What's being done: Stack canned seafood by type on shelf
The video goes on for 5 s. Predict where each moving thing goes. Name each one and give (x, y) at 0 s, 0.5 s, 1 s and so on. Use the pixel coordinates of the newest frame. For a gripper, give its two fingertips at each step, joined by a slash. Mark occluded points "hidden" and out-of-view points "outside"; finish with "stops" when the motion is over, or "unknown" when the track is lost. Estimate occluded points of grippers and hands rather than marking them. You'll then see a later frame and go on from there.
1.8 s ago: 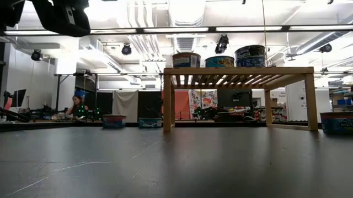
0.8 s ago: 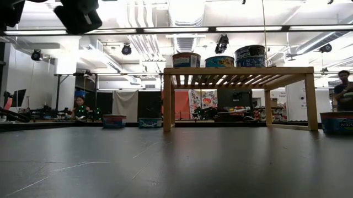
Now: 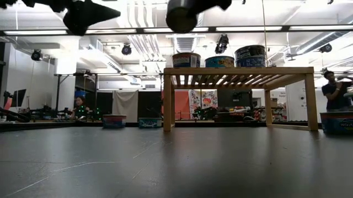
red and blue seafood can: (181, 16) (185, 37) (186, 38) (188, 40) (191, 41) (193, 42) (192, 42) (189, 42) (188, 42) (187, 44) (186, 46)
left gripper: (120, 14)/(120, 13) (113, 21)/(109, 13) (114, 21)/(112, 13) (113, 21)/(113, 14) (113, 21)/(113, 16) stops
right gripper: (187, 15)/(185, 1) (189, 38)/(190, 24) (190, 40)/(192, 26) (190, 41)/(192, 27) (190, 41)/(193, 28) (190, 42)/(194, 29) (189, 41)/(192, 28) (186, 40)/(190, 27) (185, 42)/(188, 29) (183, 44)/(187, 31) (182, 47)/(186, 34)

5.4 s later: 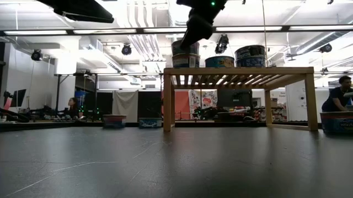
red and blue seafood can: (340, 123) (340, 123) (340, 123) (340, 123) (340, 123) (340, 123) (339, 120) (339, 113) (345, 112) (347, 112) (343, 112)
left gripper: (113, 21)/(114, 19) (113, 21)/(114, 19) (113, 22)/(113, 18) (113, 23)/(112, 17) (113, 23)/(113, 17) (113, 23)/(113, 17) (113, 22)/(113, 16) (114, 21)/(113, 13) (115, 20)/(112, 9) stops
right gripper: (180, 48)/(185, 36) (180, 25)/(184, 20) (246, 56)/(245, 49) (308, 85)/(302, 77) (346, 107)/(336, 101) (349, 111)/(334, 107) (328, 111)/(315, 105) (289, 91)/(285, 87) (319, 72)/(313, 70) (348, 86)/(340, 83) (349, 108)/(341, 105)

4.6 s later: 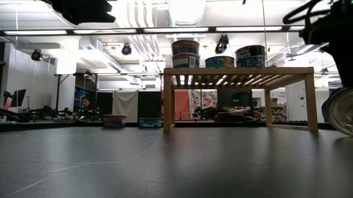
red and blue seafood can: (347, 112) (342, 112) (338, 112) (239, 60) (187, 45) (163, 38) (139, 22) (134, 19) (133, 8) hidden hidden
left gripper: (115, 20)/(111, 8) (115, 19)/(112, 7) (115, 19)/(112, 7) (117, 18)/(114, 0) (127, 15)/(111, 0) (139, 24)/(123, 5) (144, 10)/(129, 1) (146, 9)/(133, 0) outside outside outside
right gripper: (352, 91)/(345, 87) (349, 112)/(340, 109) (344, 112)/(336, 109) (238, 53)/(240, 58) (187, 40)/(191, 49) (163, 35)/(168, 45) (139, 14)/(146, 27) (134, 5)/(146, 20) outside outside outside

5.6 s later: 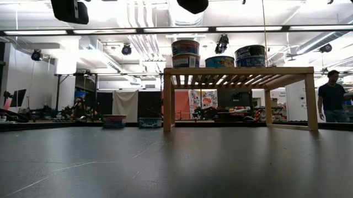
red and blue seafood can: hidden hidden hidden (190, 19) (185, 25) (184, 28) (185, 30) (186, 31) stops
right gripper: outside outside outside (194, 23)/(196, 9) (189, 28)/(191, 14) (187, 32)/(190, 17) (188, 34)/(192, 18) (189, 35)/(193, 20) (189, 35)/(192, 20) (189, 37)/(193, 22) (189, 38)/(195, 24)

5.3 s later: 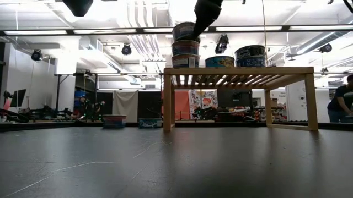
left gripper: outside outside (120, 2)/(119, 2) (127, 12)/(127, 10) (130, 17)/(130, 15) (131, 20)/(131, 18) (133, 17)/(133, 16) (134, 16)/(134, 14) stops
right gripper: (190, 40)/(195, 25) (192, 29)/(195, 14) (189, 8)/(192, 0) outside outside outside outside outside outside outside outside

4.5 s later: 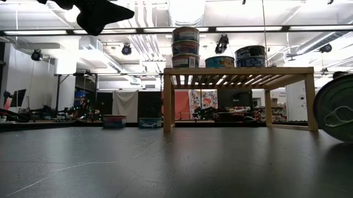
dark pull-tab seafood can: (346, 108) (346, 108) (349, 108) (352, 108) (322, 88) (258, 38) (221, 1) hidden hidden hidden hidden
left gripper: (135, 14)/(135, 12) (135, 14)/(135, 12) (135, 14)/(135, 12) (135, 14)/(135, 12) (135, 14)/(135, 12) (137, 12)/(136, 9) (144, 7)/(141, 3) (164, 3)/(158, 1) (175, 0)/(168, 0) outside outside
right gripper: outside outside (352, 80)/(352, 77) (352, 100)/(351, 96) (319, 80)/(315, 81) (267, 42)/(265, 48) outside outside outside outside outside

